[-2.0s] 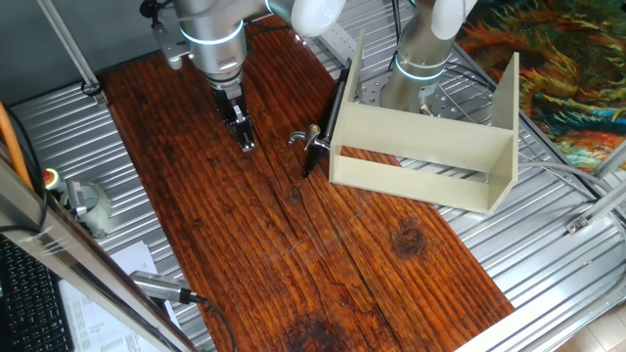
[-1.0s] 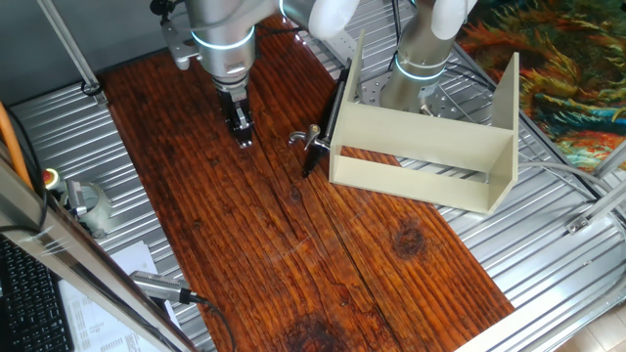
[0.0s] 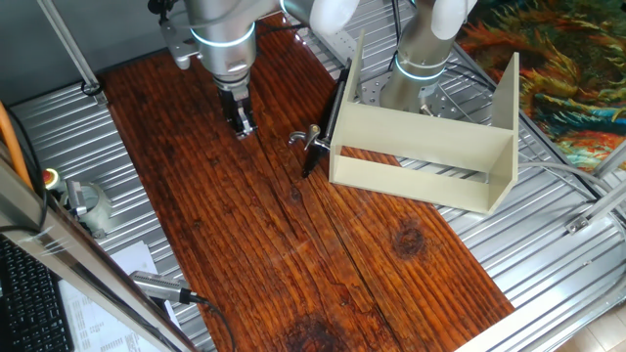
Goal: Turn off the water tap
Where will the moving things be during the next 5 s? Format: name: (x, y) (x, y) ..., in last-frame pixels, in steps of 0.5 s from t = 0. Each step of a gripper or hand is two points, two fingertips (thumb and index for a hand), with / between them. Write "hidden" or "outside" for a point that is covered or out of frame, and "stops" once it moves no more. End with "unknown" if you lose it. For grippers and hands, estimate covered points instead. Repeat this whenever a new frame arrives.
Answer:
gripper: (241, 137)/(241, 137) (250, 149)/(250, 149) (255, 154)/(255, 154) (257, 156)/(257, 156) (259, 155)/(259, 155) (259, 157)/(259, 157) (260, 156)/(260, 156) (260, 155)/(260, 155) (268, 162)/(268, 162) (286, 165)/(286, 165) (296, 167)/(296, 167)

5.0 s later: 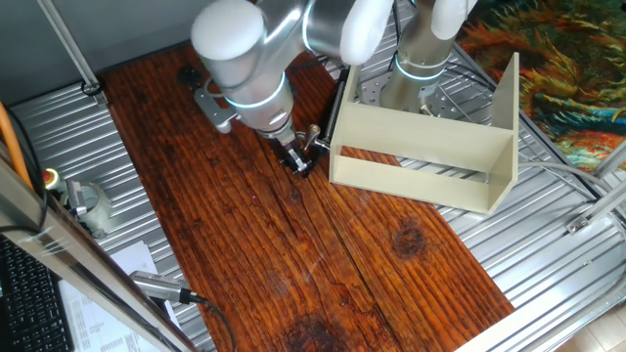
gripper: (296, 167)/(296, 167) (297, 166)/(297, 166) (300, 166)/(300, 166) (309, 159)/(309, 159) (312, 156)/(312, 156) (317, 153)/(317, 153) (315, 153)/(315, 153) (313, 153)/(313, 153) (310, 155)/(310, 155) stops

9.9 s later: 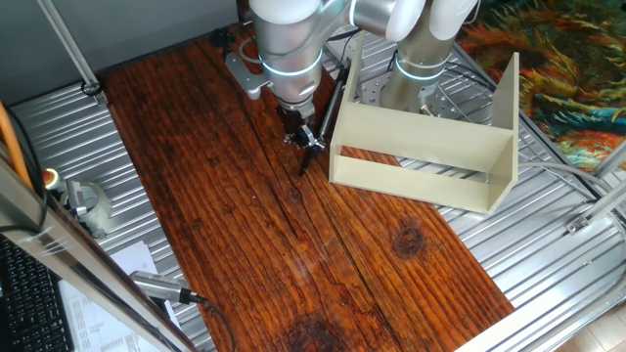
gripper: (299, 145)/(299, 145) (302, 144)/(302, 144) (302, 146)/(302, 146) (305, 146)/(302, 143) (304, 147)/(301, 144) (304, 147)/(302, 143) (304, 147)/(302, 144) (306, 149)/(301, 144) (305, 152)/(305, 152) (308, 158)/(308, 158) (312, 164)/(312, 164)

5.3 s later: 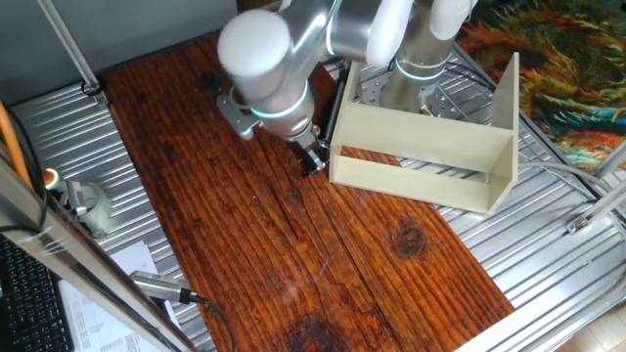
human hand with wristwatch: outside outside outside outside outside outside outside outside (57, 315)/(73, 305) (71, 315)/(91, 306) (107, 300)/(128, 286)
gripper: (313, 163)/(313, 163) (312, 162)/(312, 162) (310, 155)/(310, 155) (306, 149)/(306, 149) (303, 151)/(303, 151) (301, 146)/(301, 146) (299, 145)/(299, 145) (299, 145)/(299, 145) (298, 143)/(298, 143) stops

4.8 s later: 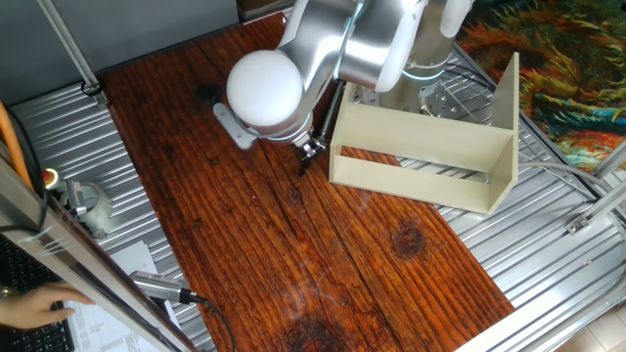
human hand with wristwatch: (73, 310)/(94, 301) (156, 285)/(180, 262) (250, 246)/(262, 216) (285, 223)/(291, 193) (298, 214)/(300, 179) stops
gripper: (298, 139)/(298, 139) (298, 140)/(298, 140) (298, 141)/(298, 141) (302, 146)/(302, 146) (306, 145)/(306, 145) (310, 155)/(310, 155) (309, 150)/(309, 150) (302, 148)/(302, 148) (299, 147)/(299, 147) stops

